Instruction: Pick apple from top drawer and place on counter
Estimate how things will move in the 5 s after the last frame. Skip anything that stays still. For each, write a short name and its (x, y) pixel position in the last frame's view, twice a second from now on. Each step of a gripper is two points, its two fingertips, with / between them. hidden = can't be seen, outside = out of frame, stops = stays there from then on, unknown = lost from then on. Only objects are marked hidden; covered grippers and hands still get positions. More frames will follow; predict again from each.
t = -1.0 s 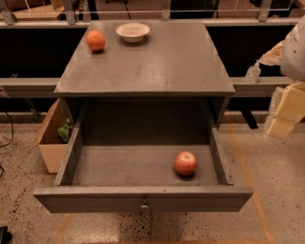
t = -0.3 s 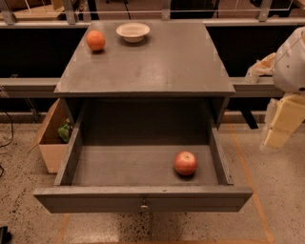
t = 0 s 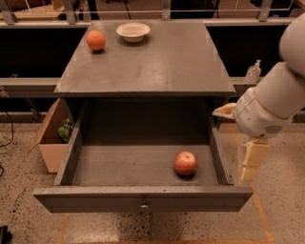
robot gripper: (213, 113)/(244, 183) (192, 131)/(232, 194) (190, 132)/(234, 194) (179, 114)/(220, 171) (170, 110)/(208, 163) (167, 116)/(202, 165) (164, 124)/(198, 170) (163, 132)/(194, 176) (166, 137)/(195, 180) (170, 142)/(191, 176) (173, 148)/(187, 172)

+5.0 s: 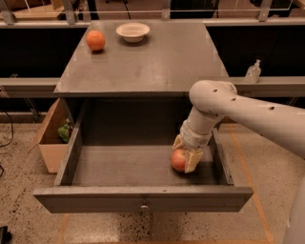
red apple: (183, 160) (194, 147) (205, 133) (218, 109) (215, 87) (203, 68) (185, 51) (171, 43) (168, 51) (166, 62) (163, 67)
robot gripper: (173, 148)/(187, 172) (184, 134)/(198, 160) (195, 121)/(208, 148) (210, 94)/(219, 125) (207, 72)/(214, 104) (195, 53)/(201, 84) (177, 36)/(185, 68) (162, 28)/(173, 60) (158, 38)/(170, 65) (156, 50)/(168, 75) (155, 55)/(165, 79)

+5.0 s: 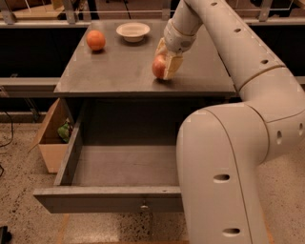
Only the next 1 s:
robot gripper: (155, 55)/(165, 79) (156, 52)/(168, 81) (160, 42)/(178, 85)

